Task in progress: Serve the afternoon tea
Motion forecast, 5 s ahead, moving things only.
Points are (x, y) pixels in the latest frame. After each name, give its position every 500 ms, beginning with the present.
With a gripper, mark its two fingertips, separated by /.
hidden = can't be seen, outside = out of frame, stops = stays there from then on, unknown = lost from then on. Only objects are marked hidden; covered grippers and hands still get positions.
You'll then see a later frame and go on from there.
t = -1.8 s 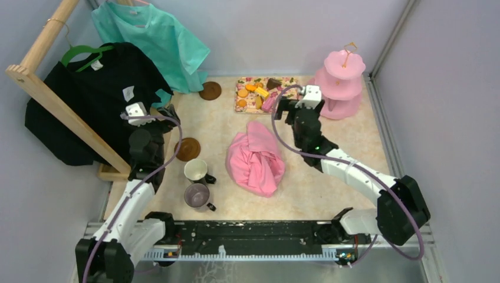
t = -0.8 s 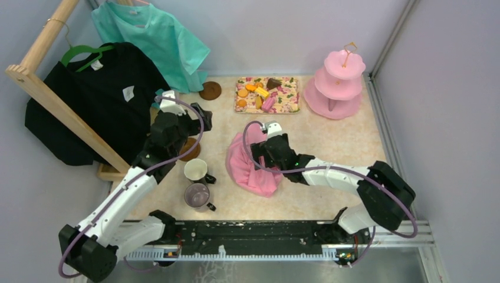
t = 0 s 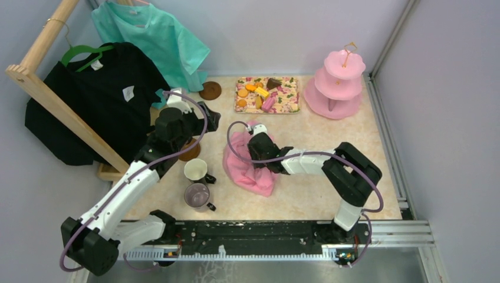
pink cloth: (252, 159) (271, 156) (291, 153) (350, 148) (375, 157) (371, 166) stops
left gripper: (202, 102)/(220, 115) (208, 100)/(226, 115) (214, 99)/(231, 114) (237, 98)/(252, 116) (264, 106)/(274, 125) (278, 111)/(285, 130) (279, 108)/(287, 127) (277, 104)/(287, 123) (273, 100)/(285, 118) (268, 97)/(283, 113) (266, 98)/(280, 114)
right gripper: (255, 163)/(259, 165) (278, 157)/(282, 159) (302, 151)/(306, 153) (341, 148)/(345, 151) (359, 156)/(363, 159) (356, 152)/(360, 163) (355, 137)/(359, 154) (352, 122)/(357, 137) (344, 107)/(348, 121) (337, 94)/(341, 107) (337, 93)/(340, 103)

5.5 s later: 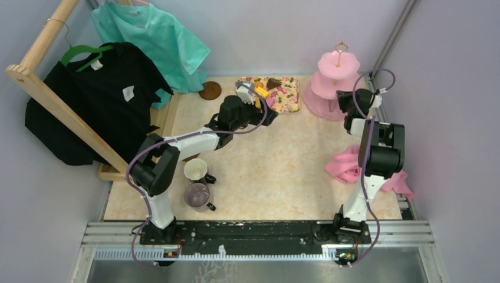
pink three-tier cake stand: (334, 87) (334, 96) (334, 99) (334, 99) (334, 99) (334, 100) (334, 106) (330, 114) (321, 123) (299, 131) (278, 136)
small metal tongs: (332, 103) (331, 113) (331, 117) (330, 117) (330, 117) (329, 118) (329, 124) (326, 133) (318, 142) (300, 150) (282, 156)
left gripper: (263, 99)/(278, 114) (261, 97)/(276, 113) (248, 90)/(262, 106) (245, 85)/(257, 102) (245, 85)/(255, 103) (246, 86)/(255, 103) (246, 86)/(255, 103) (247, 87)/(256, 104) (248, 88)/(256, 106) (245, 86)/(254, 104) (240, 84)/(250, 102)
right gripper: (337, 92)/(338, 99) (337, 101)/(338, 107) (336, 105)/(338, 111) (336, 106)/(337, 112) (335, 105)/(337, 111) (334, 106)/(335, 112) (333, 113)/(334, 120) (328, 122)/(330, 128) (319, 132)/(322, 138) (299, 140)/(302, 146) (279, 145)/(283, 150)

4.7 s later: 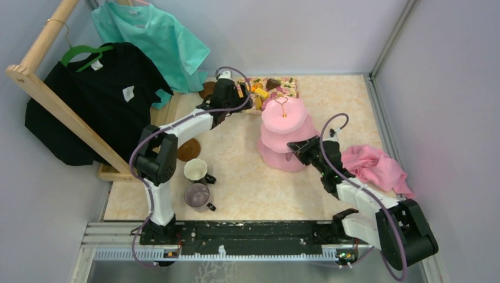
pink three-tier cake stand: (287, 134) (271, 138) (254, 142) (250, 145) (254, 147) stops
small metal tongs: (290, 154) (275, 157) (259, 160) (256, 163) (260, 164) stops
left gripper: (243, 84)/(253, 102) (237, 83)/(247, 102) (231, 83)/(241, 101) (227, 81)/(237, 101) (225, 80)/(235, 100) (225, 80)/(235, 100) (220, 83)/(232, 102) (215, 87)/(228, 104) (211, 90)/(226, 105) (211, 92)/(227, 103) (213, 92)/(229, 101)
right gripper: (287, 144)/(291, 149) (271, 145)/(275, 151) (255, 147)/(258, 152) (251, 148)/(256, 154) (255, 148)/(262, 158) (258, 152)/(265, 161) (283, 142)/(295, 148) (310, 129)/(330, 132) (337, 129)/(356, 135) (351, 145)/(361, 162) (346, 143)/(355, 159)

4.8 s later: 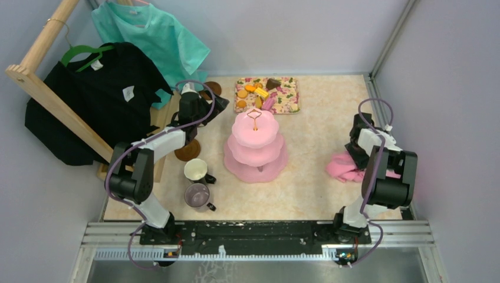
pink cloth: (368, 168) (363, 149) (340, 87) (331, 73) stops
floral tray with pastries: (266, 95) (266, 95) (266, 95) (266, 95) (266, 95) (266, 95) (266, 95) (266, 95) (274, 103) (282, 111) (298, 124)
right gripper: (346, 147)/(358, 166) (345, 136)/(349, 145) (331, 79)/(335, 86) (320, 66)/(327, 77) (316, 64)/(324, 76) (298, 95)/(308, 101) (294, 99)/(303, 103) (294, 104)/(299, 106) (298, 118)/(303, 121) (303, 132)/(308, 135) (309, 138)/(314, 139)

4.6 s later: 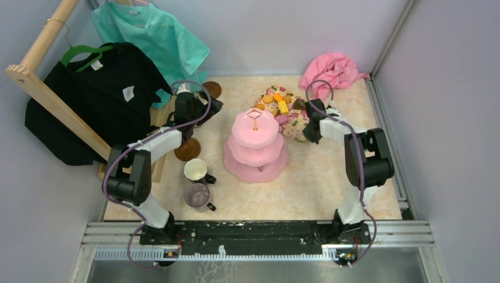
floral tray with pastries: (284, 113) (300, 126) (315, 138) (322, 143) stops
left gripper: (204, 92)/(223, 103) (206, 94)/(225, 106) (208, 95)/(227, 109) (209, 96)/(227, 110) (208, 97)/(226, 111) (207, 97)/(225, 112) stops
right gripper: (304, 134)/(309, 137) (309, 139)/(314, 140) (315, 143)/(320, 143) (309, 150)/(317, 148) (294, 158)/(307, 156) (279, 162)/(299, 160) (264, 166)/(289, 162) (255, 168)/(279, 164) (250, 168)/(273, 164) (248, 167)/(269, 163) (253, 164)/(265, 162)

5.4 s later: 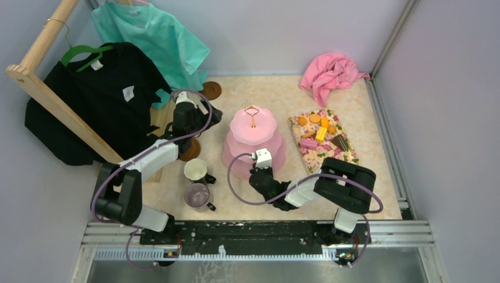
right gripper: (255, 163)/(263, 161) (251, 164)/(265, 161) (249, 163)/(265, 160) (249, 162)/(262, 159) (252, 161)/(261, 159) (256, 161)/(262, 160) (262, 168)/(267, 167) (265, 175)/(271, 174) (266, 178)/(277, 176) (265, 180)/(288, 175) (259, 174)/(289, 167)

